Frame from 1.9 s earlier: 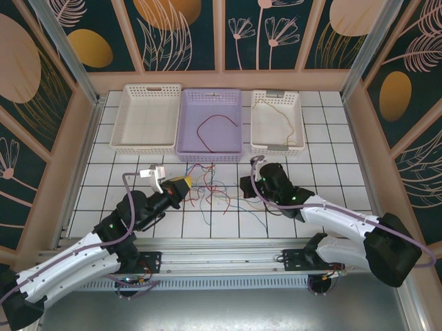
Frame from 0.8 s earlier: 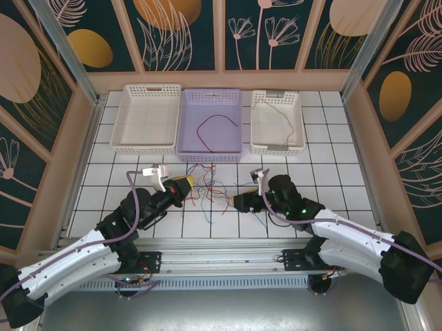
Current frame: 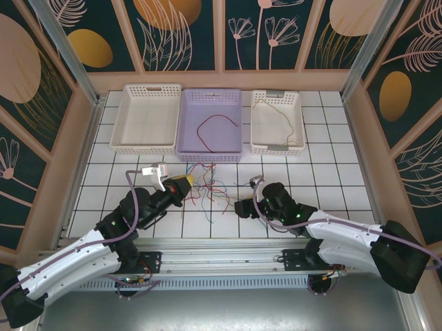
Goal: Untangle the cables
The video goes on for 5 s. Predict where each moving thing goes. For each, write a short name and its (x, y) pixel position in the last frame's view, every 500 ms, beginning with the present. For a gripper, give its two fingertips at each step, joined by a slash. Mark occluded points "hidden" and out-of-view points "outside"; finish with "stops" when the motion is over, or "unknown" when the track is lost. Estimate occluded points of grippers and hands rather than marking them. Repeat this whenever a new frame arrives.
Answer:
yellow cable: (227, 197) (225, 197) (233, 189) (240, 182) (258, 169) (274, 153) (269, 133) (265, 98) (304, 68) (305, 83) (285, 103)
blue cable: (228, 200) (228, 200) (229, 195) (231, 191) (214, 191) (196, 195) (191, 203) (188, 208) stops
blue cable: (205, 194) (205, 194) (205, 194) (206, 194) (198, 194) (190, 195) stops
blue cable: (228, 185) (228, 185) (236, 185) (244, 185) (240, 188) (234, 190) (231, 190) stops
red cable: (210, 188) (210, 188) (218, 183) (226, 179) (217, 179) (205, 182) (203, 187) stops
red cable: (202, 182) (202, 182) (208, 180) (213, 177) (202, 178) (190, 180) (191, 183) stops
robot's left gripper: (191, 176)/(191, 176) (191, 176)/(191, 176) (191, 176)/(191, 176) (191, 177)/(191, 177) (183, 178)/(183, 178) (171, 179)/(172, 179) (172, 181)/(172, 181) (180, 178)/(181, 178) stops
robot's right gripper: (235, 204)/(248, 199) (238, 198)/(246, 193) (247, 182)/(247, 182) (283, 152)/(283, 152) (315, 137)/(315, 137) (338, 128)/(338, 128) (340, 101)/(340, 101) (330, 52)/(330, 52) (328, 27)/(328, 27) (322, 34)/(322, 34) (319, 39)/(319, 39)

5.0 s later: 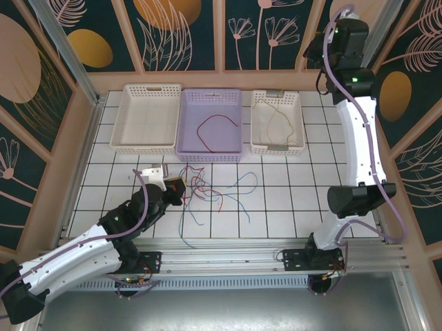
yellow cable: (285, 103) (271, 118) (272, 125) (273, 129) stops
blue cable: (192, 196) (193, 197) (193, 197) (193, 198) (194, 199) (194, 199) (194, 199) (192, 193) (190, 190) (188, 187) (186, 185)
red cable: (204, 190) (204, 190) (204, 191) (204, 191) (205, 192) (205, 192) (205, 192) (202, 188) (198, 185) (196, 181) (195, 178)
red cable: (194, 183) (195, 184) (195, 184) (195, 184) (196, 186) (196, 186) (196, 186) (193, 182) (189, 179) (185, 176) (182, 174)
robot's left gripper: (182, 179)/(182, 179) (184, 178)/(184, 178) (185, 179)/(185, 179) (184, 179)/(184, 179) (185, 181)/(185, 181) (185, 181)/(185, 181) (184, 181)/(185, 181) (180, 177)/(181, 177) (176, 174)/(176, 174) (173, 170)/(173, 170) (171, 169)/(171, 169)
robot's right gripper: (319, 40)/(319, 40) (298, 91)/(298, 91) (285, 108)/(285, 108) (282, 123)/(282, 123) (279, 122)/(283, 123) (275, 117)/(285, 121) (260, 128)/(273, 131) (214, 198)/(225, 191) (194, 218)/(203, 209) (175, 220)/(185, 212) (177, 219)/(183, 215)

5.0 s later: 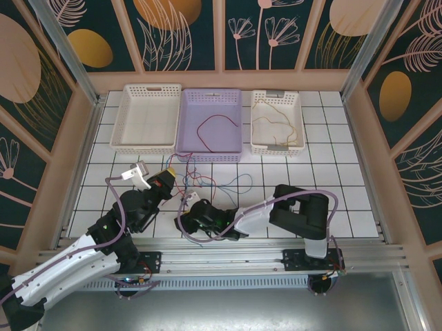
blue cable: (188, 202) (198, 184) (221, 177) (243, 169) (231, 148) (218, 126) (204, 109) (186, 97) (169, 85) (159, 84) (154, 91)
blue cable: (186, 185) (185, 179) (192, 190) (204, 195) (201, 199) (198, 203) (197, 206) (198, 208) stops
blue cable: (224, 184) (215, 181) (220, 181) (224, 180) stops
red cable: (195, 178) (195, 170) (203, 179) (215, 180) (209, 186) (204, 193) (200, 197) stops
red cable: (182, 174) (178, 171) (186, 177) (200, 183) (198, 187) (196, 190) stops
robot's left gripper: (171, 169)/(171, 169) (165, 168)/(165, 167) (174, 174)/(175, 174) (183, 181)/(183, 181) (181, 187)/(181, 187) (179, 192)/(179, 192) (178, 195)/(178, 195) (177, 197)/(177, 197) stops
robot's right gripper: (177, 219)/(183, 215) (207, 203)/(208, 203) (259, 176)/(259, 176) (282, 157)/(282, 157) (302, 131)/(302, 131) (254, 107)/(254, 107) (194, 59)/(194, 59) (176, 61)/(176, 61) (165, 65)/(165, 65) (159, 73)/(159, 73) (156, 89)/(156, 89)

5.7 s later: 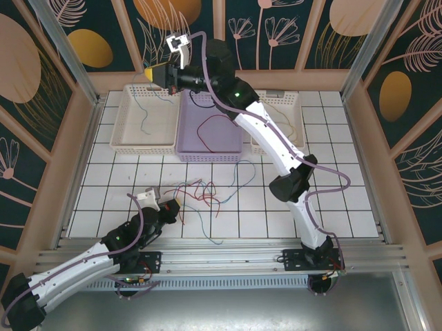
blue cable: (147, 100) (154, 113) (155, 124) (154, 130) stops
blue cable: (199, 212) (199, 211) (200, 211) (200, 211) (200, 211) (200, 211) (201, 212) (203, 214) (206, 216) (208, 214) (209, 211)
red cable: (198, 197) (198, 197) (198, 197) (198, 197) (198, 197) (198, 197) (199, 197) (202, 199) (204, 201) (207, 201) (211, 201)
red cable: (195, 193) (195, 193) (195, 193) (195, 193) (195, 193) (195, 193) (196, 194) (198, 195) (201, 197) (204, 197) (208, 197)
robot's left gripper: (177, 200)/(177, 200) (177, 200)/(177, 200) (177, 199)/(177, 199) (177, 200)/(177, 199) (177, 200)/(178, 200) (177, 200)/(178, 200) (177, 200)/(178, 200) (179, 202)/(180, 202) (189, 200)/(190, 200) (198, 196)/(198, 196) (197, 196)/(198, 195)
robot's right gripper: (147, 73)/(147, 73) (148, 91)/(148, 91) (152, 107)/(152, 107) (153, 122)/(153, 122) (156, 135)/(156, 135) (156, 135)/(157, 134) (147, 130)/(158, 127) (156, 103)/(172, 95) (204, 188)/(217, 180) (203, 210)/(212, 203) (203, 204)/(203, 204)

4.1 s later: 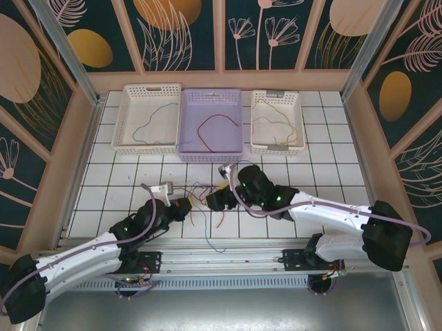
blue cable: (207, 217) (208, 213) (209, 210) (209, 209) (209, 209) (209, 209) (215, 199) (239, 181) (249, 174) (245, 177) (240, 180)
red cable: (204, 201) (208, 201) (211, 199) (210, 196) (211, 196) (211, 196) (208, 195) (201, 193) (198, 192) (200, 190) (202, 189)
red cable: (202, 197) (205, 197) (208, 195) (209, 192) (209, 192) (209, 192) (208, 192) (202, 188) (199, 185) stops
robot's left gripper: (191, 200)/(191, 200) (198, 197)/(199, 197) (196, 196)/(199, 195) (193, 200)/(200, 199) (196, 202)/(202, 200) (197, 203)/(204, 201) (202, 198)/(203, 198) (192, 193)/(193, 193) (184, 188)/(185, 188) (191, 188)/(191, 188) (199, 186)/(199, 186)
robot's right gripper: (206, 197)/(218, 189) (203, 210)/(211, 205) (203, 202)/(203, 202) (204, 198)/(204, 198) (205, 198)/(205, 198) (205, 198)/(205, 198) (209, 196)/(209, 196) (254, 174)/(254, 174) (283, 169)/(283, 169) (261, 181)/(261, 181) (247, 188)/(247, 188)

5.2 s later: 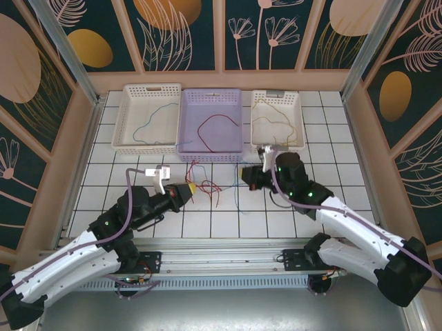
blue cable: (238, 181) (204, 139) (168, 119) (150, 121) (162, 126) (162, 127) (157, 134) stops
red cable: (203, 188) (193, 193) (188, 198) (189, 199) (188, 201) (189, 203) (189, 203) (194, 199) (205, 192) (211, 193) (212, 193)
red cable: (200, 182) (196, 185) (196, 189) (197, 190) (196, 192) (196, 192) (197, 192) (201, 190) (208, 184) (215, 184) (217, 184)
robot's left gripper: (194, 185)/(194, 185) (183, 191)/(183, 191) (180, 198)/(180, 198) (180, 199)/(180, 199) (180, 202)/(181, 202) (181, 204)/(181, 204) (181, 203)/(181, 203) (186, 200)/(186, 199) (198, 190)/(199, 190) (205, 191)/(205, 191) (207, 191)/(207, 191)
robot's right gripper: (240, 171)/(240, 171) (207, 122)/(207, 122) (168, 104)/(168, 104) (152, 104)/(152, 104) (163, 117)/(163, 117) (159, 112)/(160, 112) (159, 115)/(168, 115) (172, 106)/(183, 101) (216, 177)/(225, 173) (211, 186)/(218, 179) (205, 178)/(212, 173)

